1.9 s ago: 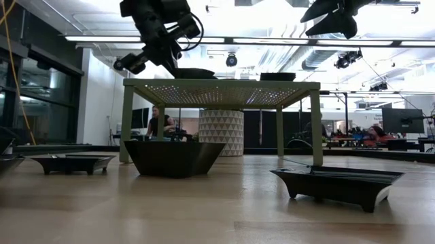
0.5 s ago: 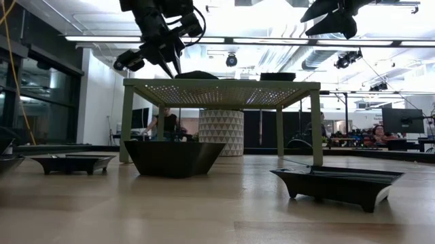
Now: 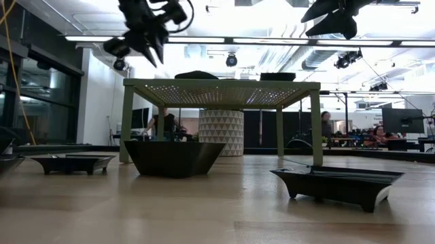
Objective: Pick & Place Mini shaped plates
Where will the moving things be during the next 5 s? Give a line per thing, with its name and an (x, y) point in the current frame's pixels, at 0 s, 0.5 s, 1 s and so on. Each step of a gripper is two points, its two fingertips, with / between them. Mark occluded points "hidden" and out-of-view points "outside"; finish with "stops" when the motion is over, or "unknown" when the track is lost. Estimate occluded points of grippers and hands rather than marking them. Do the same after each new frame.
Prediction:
black square mini bowl: (1, 147) (1, 147) (1, 147) (1, 147) (1, 147) (1, 147) (1, 147) (1, 147) (6, 125) (54, 55) (138, 1)
robot's left gripper: (155, 67)/(160, 64) (125, 52)/(130, 49) (62, 66)/(69, 62) outside outside outside outside outside outside (21, 34)/(21, 34) outside
robot's right gripper: (300, 23)/(305, 34) (302, 27)/(308, 38) (308, 26)/(314, 38) (310, 26)/(315, 38) (310, 26)/(315, 38) (309, 26)/(315, 38) (310, 25)/(315, 38) (310, 25)/(315, 38) (310, 25)/(315, 38) (310, 25)/(315, 38) (307, 20)/(311, 34)

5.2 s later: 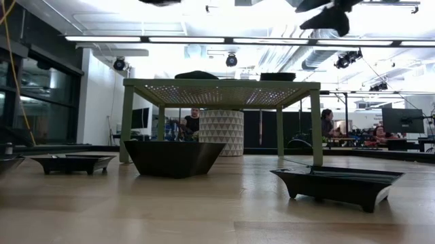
robot's left gripper: outside (151, 5)/(151, 5) (161, 6)/(161, 6) (164, 7)/(164, 7) (165, 7)/(165, 7) (165, 7)/(165, 7) (166, 8)/(166, 8) (168, 9)/(169, 9) (165, 7)/(171, 7) outside outside
robot's right gripper: (295, 15)/(300, 28) (251, 0)/(259, 9) (209, 7)/(221, 15) (197, 6)/(208, 15) (195, 10)/(202, 17) (195, 12)/(201, 17) (195, 10)/(198, 13) (196, 11)/(196, 11) (196, 15)/(196, 15) (195, 20)/(195, 20) (228, 37)/(228, 37)

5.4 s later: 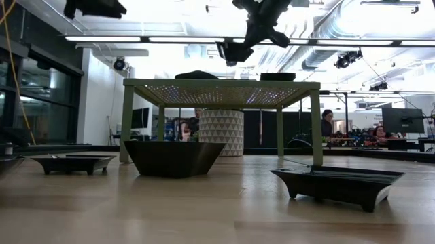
black square mini bowl: (235, 52) (237, 59) (229, 68) (236, 73) (239, 76) (239, 77) (238, 78) (236, 81) stops
robot's left gripper: (121, 16)/(126, 12) (121, 39)/(125, 35) (117, 47)/(120, 43) (116, 50)/(119, 45) (115, 50)/(119, 46) (115, 50)/(119, 46) (115, 50)/(118, 46) (114, 50)/(118, 46) (114, 50)/(118, 46) (118, 49)/(121, 42) (121, 68)/(123, 59)
robot's right gripper: (243, 50)/(243, 50) (253, 53)/(253, 53) (247, 63)/(247, 63) (251, 73)/(251, 73) (254, 75)/(254, 75) (254, 75)/(254, 75) (252, 76)/(252, 76) (250, 78)/(251, 78) (248, 71)/(257, 76) (283, 41)/(290, 46) (335, 41)/(339, 51)

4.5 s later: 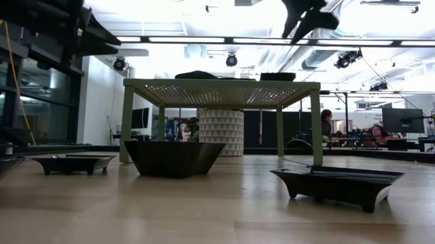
black footed square plate: (338, 186) (338, 186) (338, 186) (338, 186) (338, 186) (338, 186) (338, 186) (341, 186) (333, 154) (287, 38) (277, 31)
robot's left gripper: (118, 49)/(121, 42) (121, 68)/(123, 59) (121, 63)/(122, 52) (120, 61)/(119, 49) (114, 54)/(110, 42) (111, 53)/(107, 40) stops
robot's right gripper: (283, 41)/(290, 46) (335, 41)/(339, 51) (365, 50)/(366, 67) (361, 23)/(361, 49) (368, 111)/(372, 129) (332, 156)/(343, 166) (339, 164)/(347, 173) (340, 178)/(346, 185) (345, 163)/(346, 164) (292, 41)/(292, 41) (291, 39)/(291, 39)

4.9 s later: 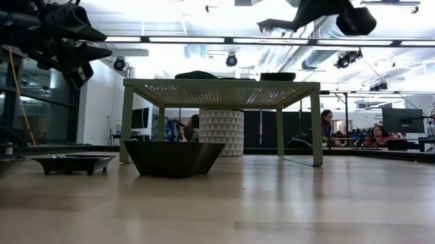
black footed square plate: (277, 26) (276, 50) (274, 68) (273, 74) stops
robot's left gripper: (110, 52)/(105, 39) (110, 52)/(105, 39) (110, 53)/(105, 40) (110, 53)/(105, 40) (110, 53)/(105, 40) (110, 52)/(106, 38) (99, 87)/(101, 74) (85, 99)/(95, 88) (62, 100)/(78, 90) (48, 129)/(68, 121) (40, 155)/(61, 148)
robot's right gripper: (290, 31)/(290, 31) (290, 59)/(290, 59) (283, 75)/(283, 75) (283, 75)/(283, 75) (280, 73)/(287, 77) (283, 43)/(292, 51) (303, 4)/(308, 13) outside outside stops

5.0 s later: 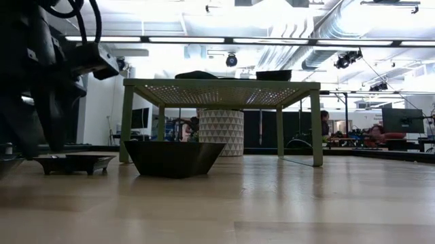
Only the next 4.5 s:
black footed square plate: (74, 164) (74, 164) (74, 164) (74, 164) (62, 115) (105, 46) (137, 9) hidden hidden hidden
robot's left gripper: (40, 155)/(61, 148) (39, 166)/(62, 159) (41, 168)/(57, 163) (50, 164)/(51, 164) (40, 108)/(40, 108) (87, 40)/(87, 40) (135, 9)/(135, 9) outside outside outside

